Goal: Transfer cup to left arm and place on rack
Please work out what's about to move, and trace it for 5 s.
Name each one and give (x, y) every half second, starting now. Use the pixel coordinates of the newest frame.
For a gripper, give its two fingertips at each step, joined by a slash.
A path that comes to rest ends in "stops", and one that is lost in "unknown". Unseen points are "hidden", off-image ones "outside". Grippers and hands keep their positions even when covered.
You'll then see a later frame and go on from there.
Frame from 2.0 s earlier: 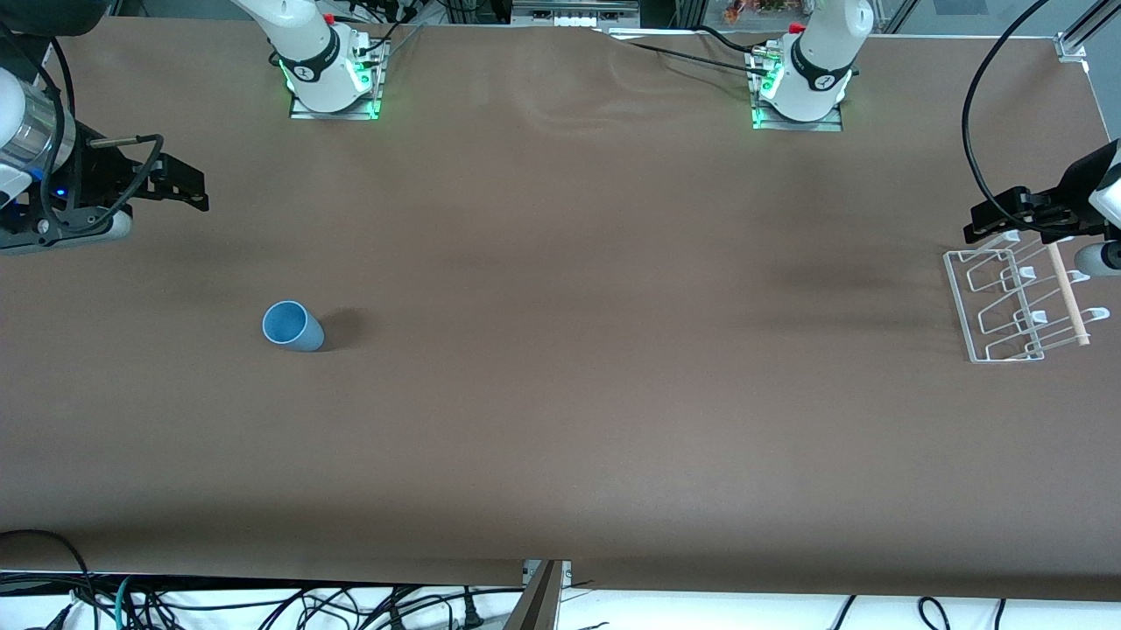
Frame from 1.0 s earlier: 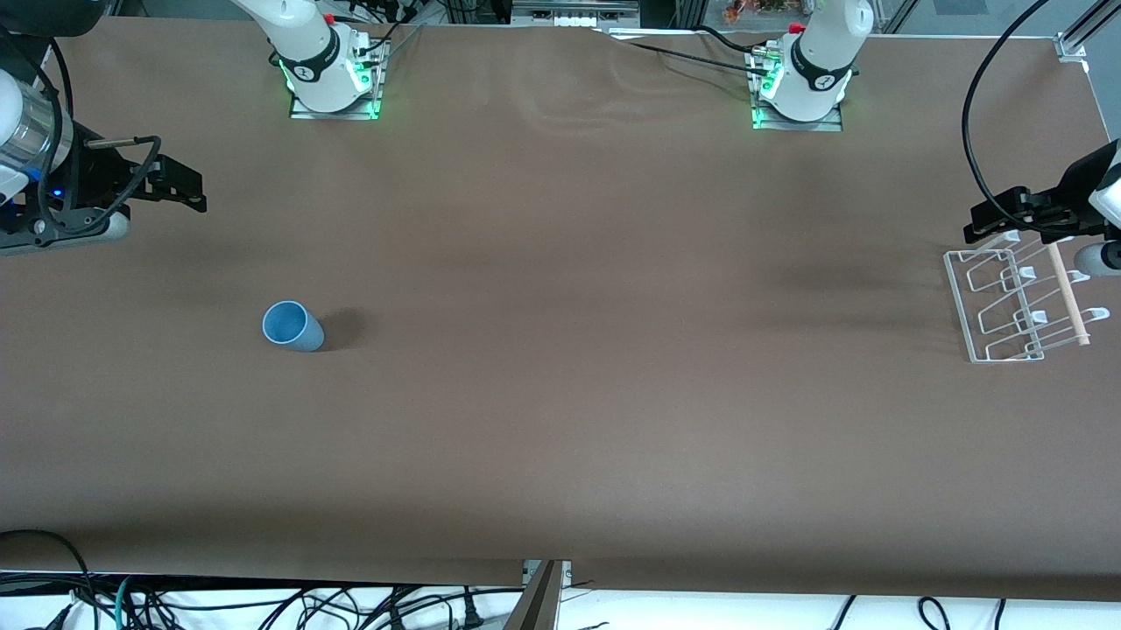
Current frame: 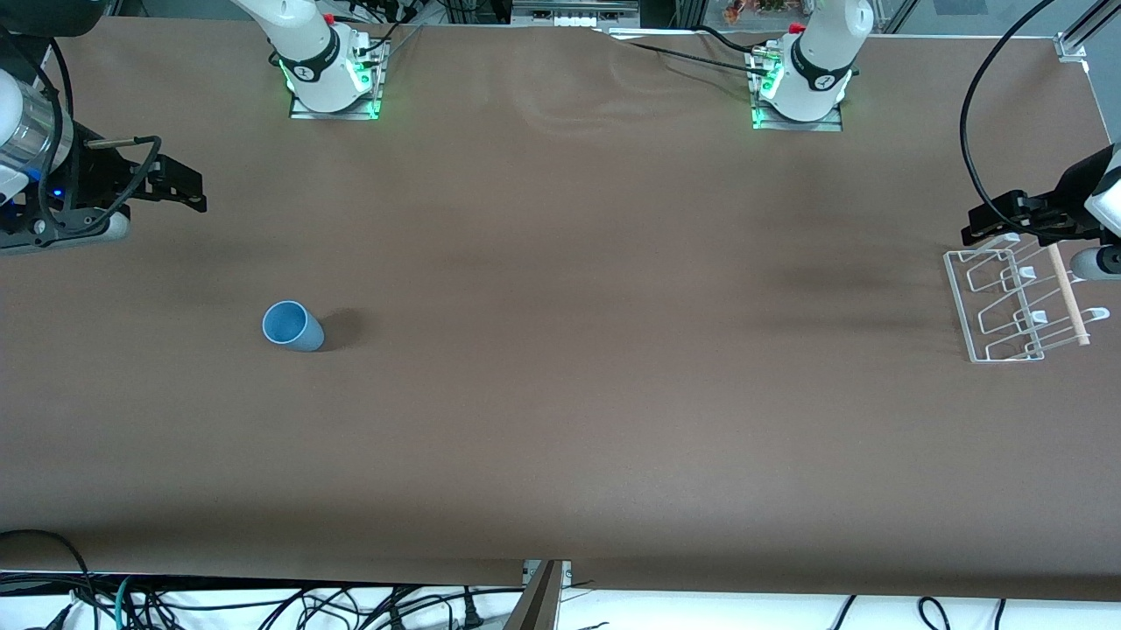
blue plastic cup: (292, 326) (292, 326) (292, 326) (292, 326) (292, 326) (292, 326) (292, 326) (292, 326) (297, 325) (333, 319) (450, 294)
robot's left gripper: (966, 238)/(1036, 238) (966, 238)/(1036, 238) (964, 240)/(1034, 240) (965, 242)/(1035, 242) (966, 242)/(1036, 242) (963, 237)/(1034, 237) (959, 228)/(1029, 229) (955, 228)/(1025, 229) (949, 228)/(1017, 229) (922, 224)/(986, 233) (846, 232)/(900, 255)
robot's right gripper: (131, 215)/(201, 206) (135, 217)/(204, 207) (177, 271)/(237, 264) (225, 325)/(278, 321) (229, 326)/(280, 321) (241, 324)/(289, 319) (247, 330)/(288, 325) (265, 329)/(277, 328) (271, 330)/(274, 330) (301, 324)/(304, 324) (435, 294)/(438, 294)

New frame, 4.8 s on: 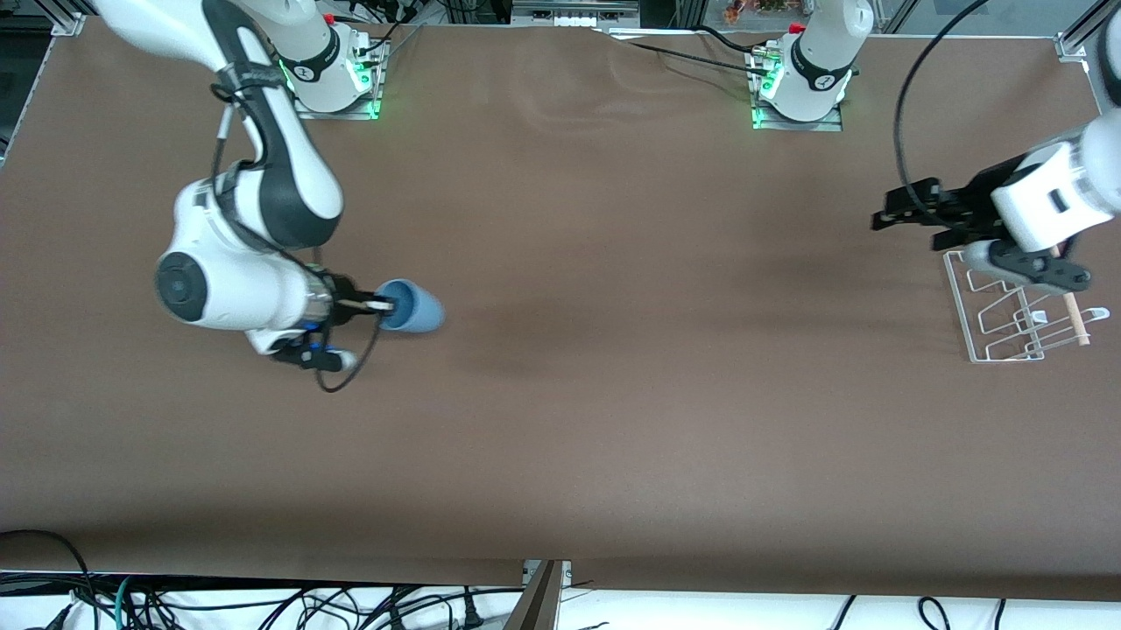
blue plastic cup: (410, 306) (523, 272) (636, 237) (665, 219) (667, 217) (667, 217) (667, 217) (667, 217) (667, 217) (667, 217) (684, 225)
robot's left gripper: (879, 223)/(936, 241) (788, 252)/(835, 291) (743, 271)/(773, 323) (723, 261)/(739, 321) (725, 249)/(727, 311) (710, 221)/(707, 282) (697, 205)/(693, 264) (687, 203)/(684, 261) (678, 207)/(676, 257) stops
robot's right gripper: (382, 306)/(385, 307) (523, 266)/(525, 267) (620, 221)/(622, 223) (653, 201)/(655, 204) (653, 201)/(655, 203) (653, 200)/(655, 203) (653, 201)/(655, 203) (653, 201)/(655, 203) (653, 201)/(655, 203) (653, 200)/(655, 203) (643, 201)/(654, 215)

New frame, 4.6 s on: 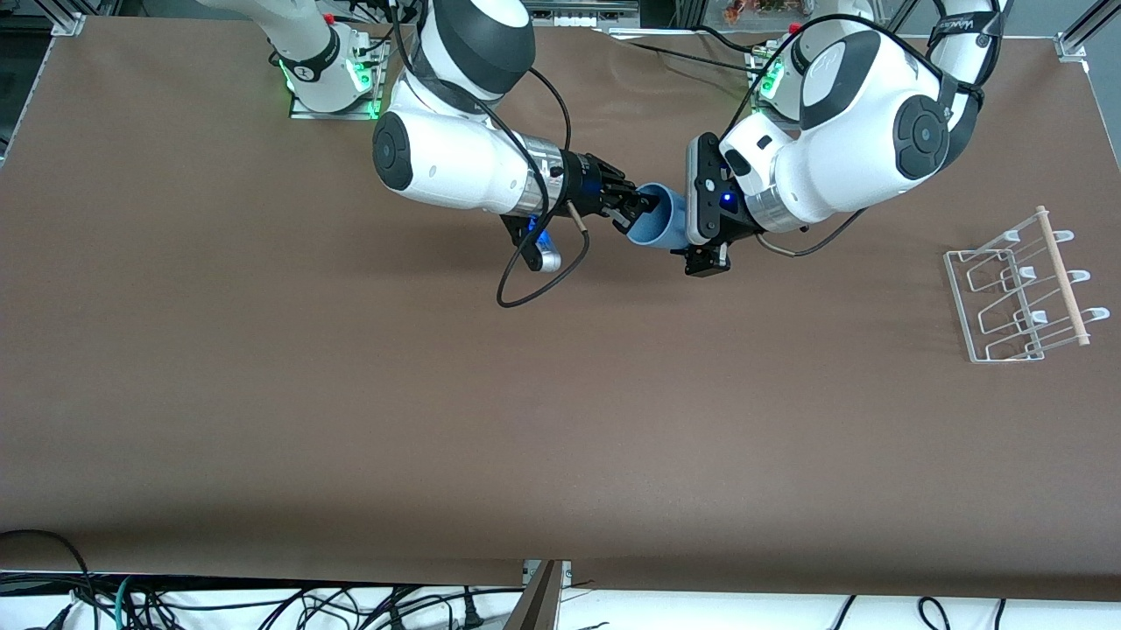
blue plastic cup: (667, 217) (688, 228) (708, 238) (818, 267) (964, 277) (1053, 281) (1089, 275) (1081, 270) (1061, 272) (1043, 276) (1024, 280)
robot's left gripper: (673, 214)/(673, 253) (673, 214)/(673, 253) (694, 222)/(696, 262) (833, 254)/(841, 293) (994, 253)/(1005, 291) (1108, 248)/(1117, 288) outside outside outside outside/(1117, 301) outside/(1119, 302)
robot's right gripper: (653, 200)/(655, 203) (636, 201)/(651, 222) (527, 199)/(563, 242) (333, 213)/(379, 233) (219, 231)/(283, 238) (169, 225)/(238, 225) (173, 230)/(242, 228) (170, 230)/(239, 228) (133, 232)/(201, 235) (127, 232)/(195, 235) (119, 231)/(187, 236)

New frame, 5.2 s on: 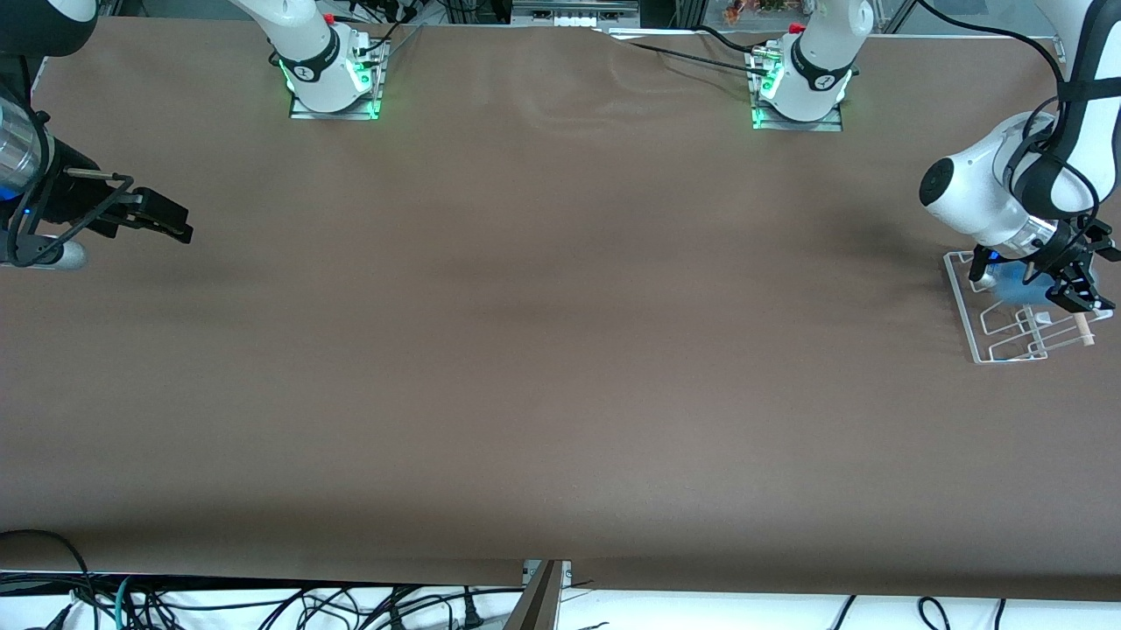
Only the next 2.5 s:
robot's left gripper: outside/(1117, 307) (1117, 263)/outside (1079, 250)/outside (1001, 228)/(1078, 249) (963, 217)/(1032, 227) (950, 212)/(1019, 223)

